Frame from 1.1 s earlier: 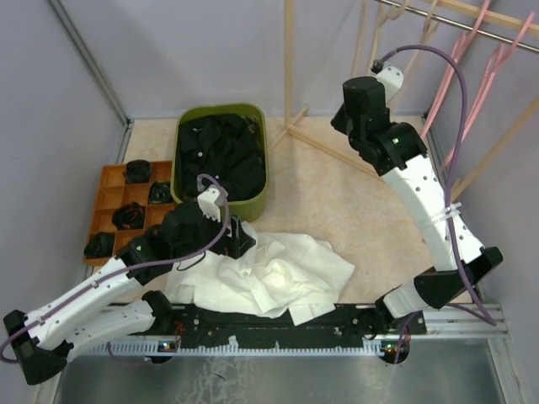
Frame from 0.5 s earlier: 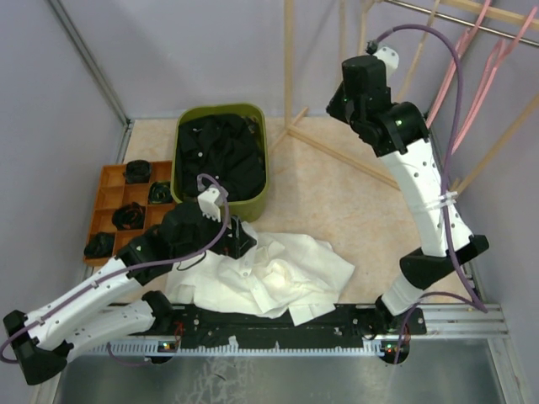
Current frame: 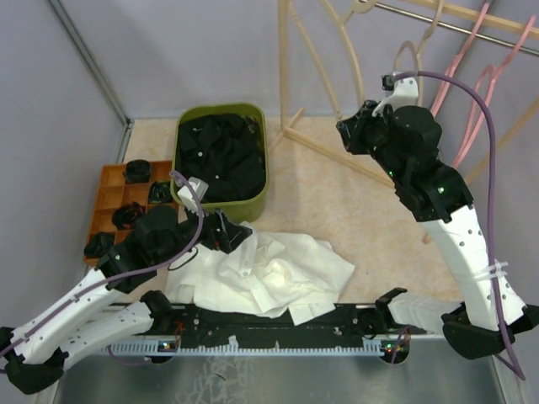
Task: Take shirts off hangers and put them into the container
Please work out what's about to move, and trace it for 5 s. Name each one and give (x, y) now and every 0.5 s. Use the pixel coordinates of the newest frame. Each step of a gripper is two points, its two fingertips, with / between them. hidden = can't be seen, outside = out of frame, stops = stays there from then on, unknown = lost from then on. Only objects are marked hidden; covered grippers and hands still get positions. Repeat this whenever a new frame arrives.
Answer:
white shirt: (263, 273) (263, 273) (263, 273) (263, 273) (263, 273) (263, 273) (264, 275) (291, 274) (291, 243) (252, 178) (230, 154)
beige hanger: (332, 46) (351, 41) (355, 47) (368, 51) (362, 53) (359, 56) stops
beige hanger: (413, 72) (415, 53) (422, 50) (418, 54) (415, 70) (404, 75) stops
robot's left gripper: (229, 220)/(251, 229) (228, 220)/(249, 229) (227, 220)/(248, 229) (226, 220)/(247, 229) (227, 223)/(249, 231) (222, 239)/(247, 244) (233, 261)/(260, 265) (261, 271)/(286, 280) (267, 268)/(267, 268) (175, 122)/(175, 122) (219, 136)/(219, 136)
robot's right gripper: (339, 123)/(340, 123) (347, 101)/(350, 102) (354, 103)/(356, 104) (340, 114)/(366, 125) (330, 152)/(356, 144) (304, 246)/(315, 228) (289, 261)/(311, 246) (300, 261)/(328, 257) (317, 241)/(346, 245) (322, 238)/(350, 245) (312, 245)/(340, 251)

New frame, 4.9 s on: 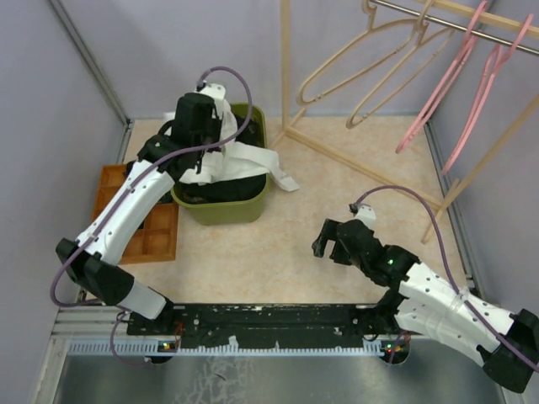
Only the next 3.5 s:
white shirt: (229, 155) (236, 152) (237, 164) (233, 162) (237, 162) (226, 163) stops
robot's left gripper: (212, 133)/(212, 133) (245, 138)/(245, 138) (224, 180)/(239, 178) (216, 175)/(238, 175) (203, 172)/(227, 173) (192, 179)/(217, 176) (187, 184)/(214, 181) (157, 181)/(186, 174)
robot's right gripper: (314, 245)/(341, 251) (305, 245)/(332, 249) (290, 211)/(317, 208) (280, 184)/(289, 180) (281, 155)/(282, 155) (220, 146)/(220, 146) (221, 178)/(238, 168) (265, 209)/(288, 186)

